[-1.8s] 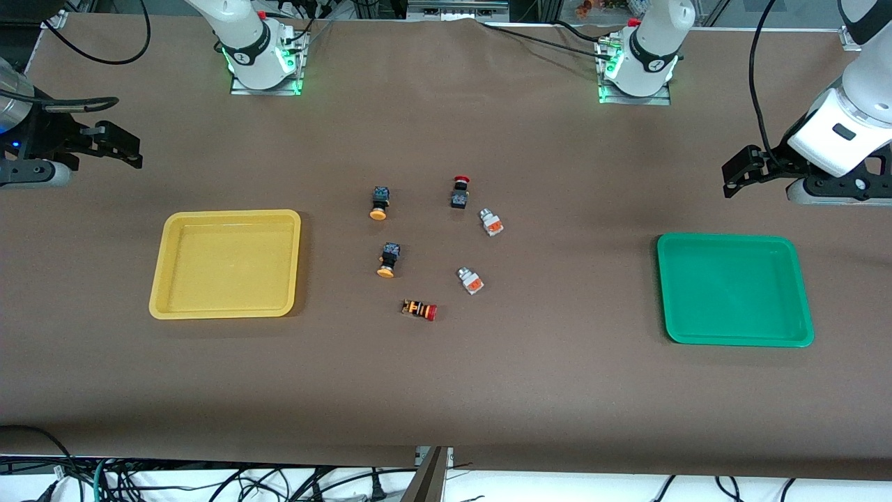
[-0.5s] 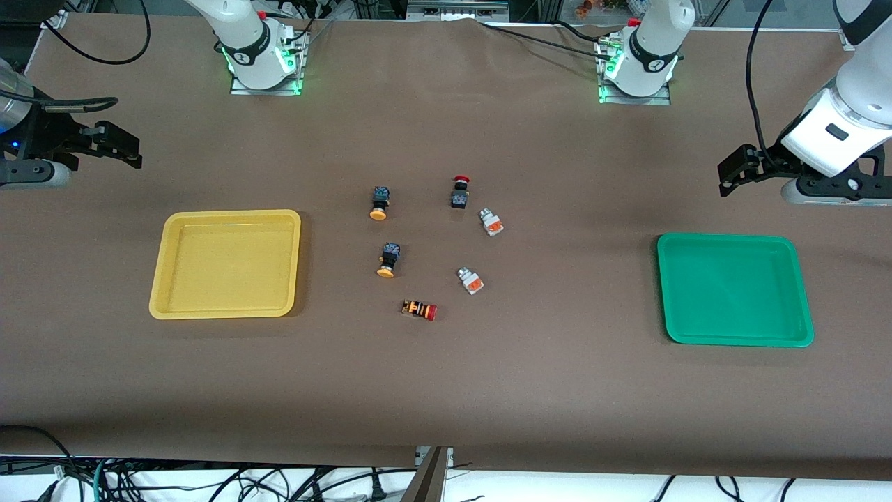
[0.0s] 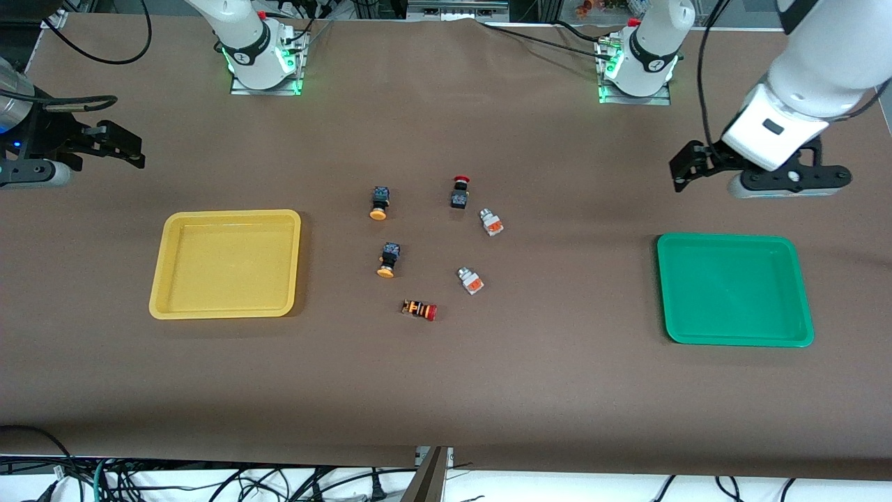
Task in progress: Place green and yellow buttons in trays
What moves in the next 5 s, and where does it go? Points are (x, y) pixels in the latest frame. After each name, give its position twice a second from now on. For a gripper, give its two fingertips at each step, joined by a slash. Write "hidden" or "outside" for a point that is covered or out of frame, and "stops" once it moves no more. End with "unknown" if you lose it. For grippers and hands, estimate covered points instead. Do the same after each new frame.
robot's left gripper: (677, 187)/(732, 186) (625, 188)/(677, 184) (577, 204)/(623, 193) (521, 234)/(561, 219) (490, 241)/(526, 226) (480, 237)/(515, 223) (477, 233)/(505, 223) (481, 229)/(495, 224) (508, 229)/(524, 225) (576, 243)/(595, 242) (640, 260)/(659, 263)
robot's right gripper: (83, 166)/(140, 164) (100, 183)/(155, 180) (126, 197)/(178, 193) (177, 217)/(226, 212) (209, 229)/(253, 225) (260, 222)/(302, 220) (306, 212)/(344, 212) (338, 203)/(375, 205) (355, 200)/(389, 203) (360, 199)/(393, 202) (370, 201)/(385, 202)

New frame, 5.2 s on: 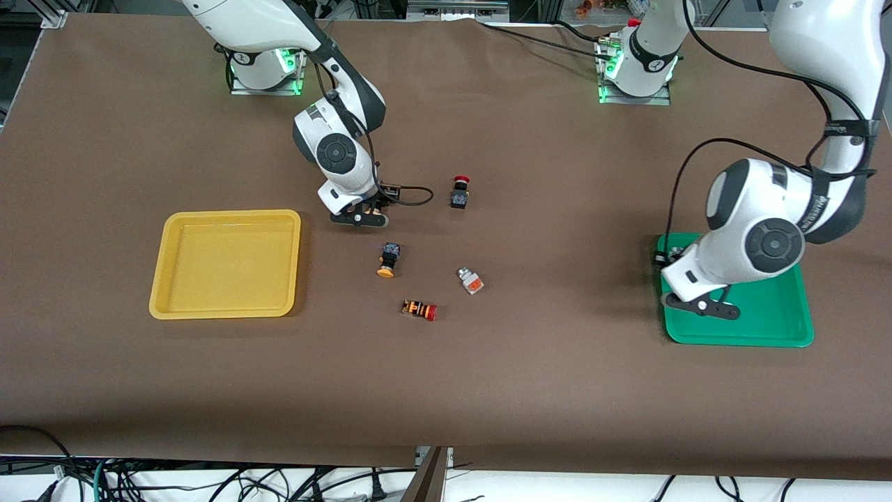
yellow-capped black button: (379, 204) (320, 222) (262, 240) (224, 250) (205, 254) (200, 254) (199, 254) (199, 254) (199, 254) hidden (199, 254)
robot's left gripper: (663, 268)/(681, 272) (696, 290)/(712, 297) (690, 295)/(706, 301) (682, 291)/(715, 304) (678, 290)/(716, 307) (655, 289)/(694, 310) (611, 286)/(651, 296) (572, 287)/(609, 284) (522, 290)/(557, 276) (476, 294)/(506, 275) (461, 288)/(490, 270)
robot's right gripper: (370, 201)/(385, 202) (350, 209)/(367, 210) (265, 239)/(282, 238) (209, 248)/(226, 247) (197, 251)/(213, 250) (193, 253)/(209, 251) (181, 258)/(214, 255) (168, 264)/(206, 259) (198, 273)/(236, 266) (259, 264)/(298, 261) (318, 256)/(356, 259)

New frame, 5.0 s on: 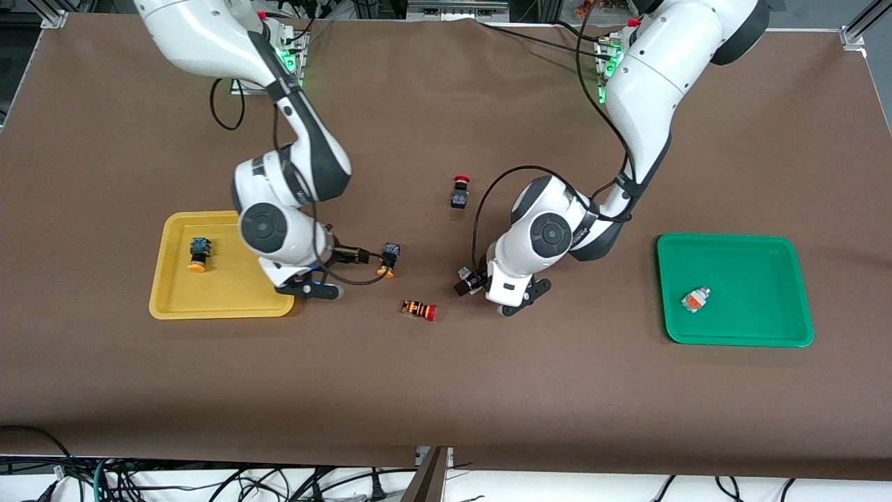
yellow-capped black button: (389, 259) (389, 259) (389, 259) (389, 259) (389, 259) (388, 259) (381, 261) (340, 269) (275, 276) (236, 279) (242, 275)
white and orange button: (471, 280) (471, 280) (473, 281) (498, 282) (562, 280) (627, 280) (696, 292) (751, 301) hidden (748, 310) (748, 310)
robot's left gripper: (461, 288)/(490, 270) (458, 285)/(481, 272) (463, 286)/(476, 278) (485, 290)/(499, 282) (538, 282)/(554, 275) (612, 283)/(630, 281) (687, 286)/(706, 289) (743, 297)/(760, 305) (750, 304)/(766, 313) (743, 300)/(776, 320) (738, 281)/(779, 303)
robot's right gripper: (320, 255)/(358, 259) (356, 253)/(392, 261) (371, 253)/(405, 263) (374, 251)/(407, 261) (379, 251)/(407, 259) (386, 253)/(401, 257) (381, 255)/(396, 258) (335, 260)/(351, 261) (268, 267)/(285, 266) (227, 270)/(244, 268) (234, 267)/(250, 265)

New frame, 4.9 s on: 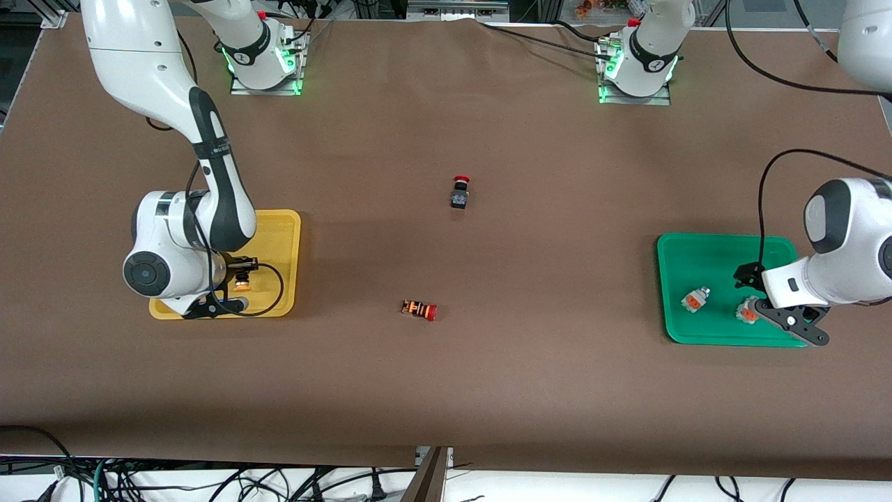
robot's left gripper: (739, 285)/(780, 308) (714, 246)/(763, 261) (719, 211)/(778, 220) (739, 205)/(800, 208) (742, 193)/(800, 194) (743, 188)/(801, 190) (742, 187)/(800, 189) (741, 186)/(799, 188) (737, 184)/(796, 186) stops
robot's right gripper: (234, 268)/(250, 265) (237, 268)/(253, 266) (239, 266)/(255, 264) (240, 260)/(256, 258) (241, 255)/(258, 253) (232, 259)/(268, 254) (217, 276)/(256, 270) (198, 281)/(239, 276) (191, 278)/(234, 273) (147, 250)/(194, 245) (119, 207)/(170, 200)

